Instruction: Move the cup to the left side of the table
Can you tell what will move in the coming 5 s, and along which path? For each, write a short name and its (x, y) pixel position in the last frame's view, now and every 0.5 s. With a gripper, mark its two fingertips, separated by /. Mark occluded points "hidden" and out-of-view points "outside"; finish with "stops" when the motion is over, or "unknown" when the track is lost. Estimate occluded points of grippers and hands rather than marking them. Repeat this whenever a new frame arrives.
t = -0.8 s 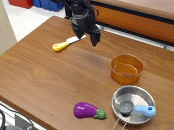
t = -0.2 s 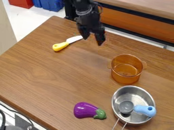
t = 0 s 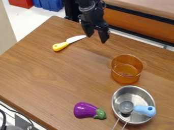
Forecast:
orange transparent pot: (127, 69) (127, 69) (127, 69) (127, 69) (127, 67) (101, 63) (75, 60) (53, 60) (47, 73) (44, 77) (45, 77)
black robot gripper: (89, 37)/(103, 43) (103, 44)/(117, 52) (111, 52)/(124, 61) (112, 56)/(122, 65) (115, 59)/(119, 62) (91, 56)/(94, 59) (66, 53)/(69, 56) (45, 54)/(48, 56) (41, 64)/(44, 67) (38, 67)/(42, 71) (36, 66)/(42, 71)

